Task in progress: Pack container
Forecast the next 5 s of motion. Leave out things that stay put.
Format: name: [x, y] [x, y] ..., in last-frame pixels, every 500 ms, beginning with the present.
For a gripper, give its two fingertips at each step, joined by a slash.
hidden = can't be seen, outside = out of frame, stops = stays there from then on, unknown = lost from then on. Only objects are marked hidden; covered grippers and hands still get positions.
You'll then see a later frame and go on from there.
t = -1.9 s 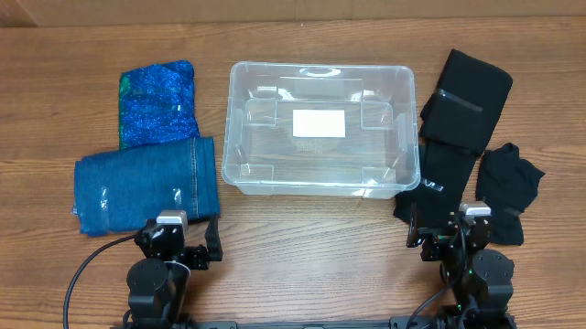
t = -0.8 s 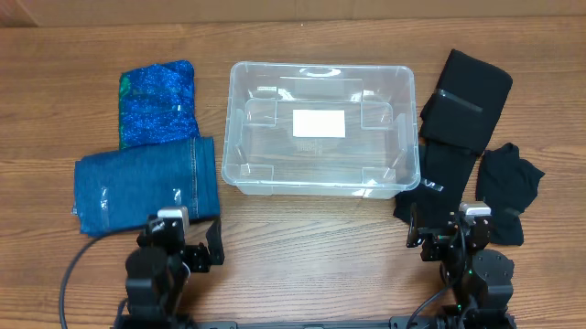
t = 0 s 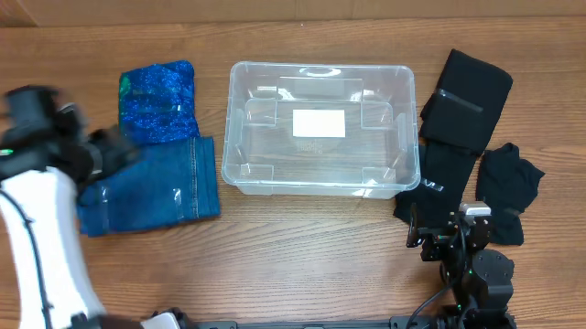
folded blue jeans: [146, 186] [147, 185] [148, 183] [164, 170] [259, 140] [328, 123] [325, 132] stops
blue sequined garment: [159, 114] [159, 114] [160, 114] [161, 113] [161, 113] [161, 113] [161, 113] [168, 113] [173, 108] [184, 106] [228, 112]
robot's left gripper: [89, 181]/[129, 150] [64, 211]/[87, 174] [97, 186]/[112, 173] [76, 134]/[78, 130] [226, 58]/[230, 54] [290, 105]/[319, 83] [93, 118]/[130, 88] [119, 126]/[148, 107] [151, 124]/[152, 124] [242, 61]/[243, 60] [307, 97]/[308, 97]

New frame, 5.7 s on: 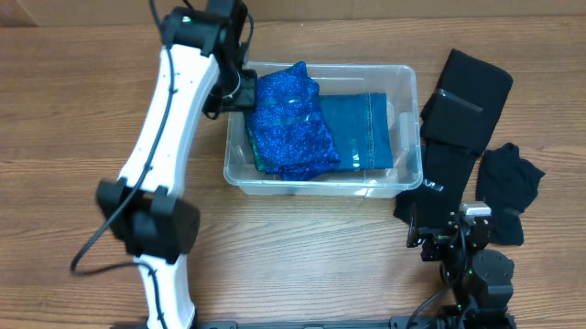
folded blue jeans: [325, 132] [325, 132] [325, 132] [325, 132] [325, 132] [314, 132] stops
blue sequined garment: [288, 122] [288, 122] [288, 122] [288, 122] [288, 122] [279, 121] [273, 121] stops
clear plastic bin: [323, 129] [323, 129] [323, 129] [323, 129] [323, 129] [311, 129] stops
narrow taped black garment: [437, 188] [437, 188] [437, 188] [437, 188] [437, 188] [435, 189] [432, 187] [428, 183] [385, 115] [345, 136] [350, 139]
robot's left gripper: [226, 109]/[251, 108] [123, 120]/[193, 113] stops
robot's right gripper: [415, 208]/[463, 205] [390, 211]/[431, 198] [407, 190]/[449, 192] [415, 132]/[424, 135] [420, 129]/[420, 129] [403, 137]/[414, 142] [436, 184]/[466, 217] [429, 197]/[431, 200] [388, 126]/[391, 126] [352, 144]/[381, 155] [509, 129]/[544, 168]

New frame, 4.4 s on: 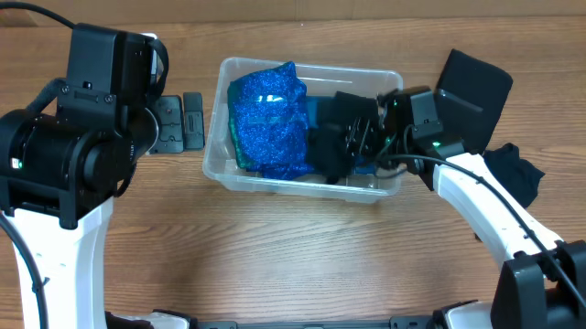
small rumpled black garment: [506, 193] [506, 193] [504, 193] [473, 153] [379, 107] [329, 123] stops
wide folded black garment: [467, 101] [467, 101] [467, 101] [467, 101] [467, 101] [467, 101] [467, 101] [466, 102] [428, 96] [337, 80] [313, 117]
robot's right gripper: [338, 139]/[363, 149] [476, 116]/[517, 149] [514, 180]/[535, 219] [491, 196]/[494, 202] [360, 102]/[364, 103] [329, 98]/[360, 116] [503, 101]/[533, 134] [470, 110]/[489, 132] [474, 117]/[477, 121] [367, 75]/[371, 74] [329, 134]/[348, 138]

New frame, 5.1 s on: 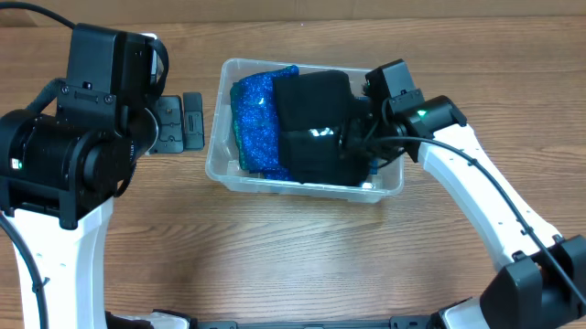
robot's left gripper: [121, 116]/[192, 113] [121, 116]/[192, 113] [121, 117]/[192, 113] [121, 116]/[192, 113] [121, 117]/[192, 113] [121, 116]/[192, 113] [121, 116]/[192, 113] [121, 117]/[191, 113] [105, 147]/[169, 140] [165, 214]/[213, 214] [171, 213]/[216, 212]
robot's right gripper: [340, 139]/[364, 143] [332, 83]/[337, 84] [297, 123]/[320, 124] [345, 141]/[398, 128] [470, 162]/[539, 163] [425, 209]/[475, 211] [417, 213]/[464, 214] stops

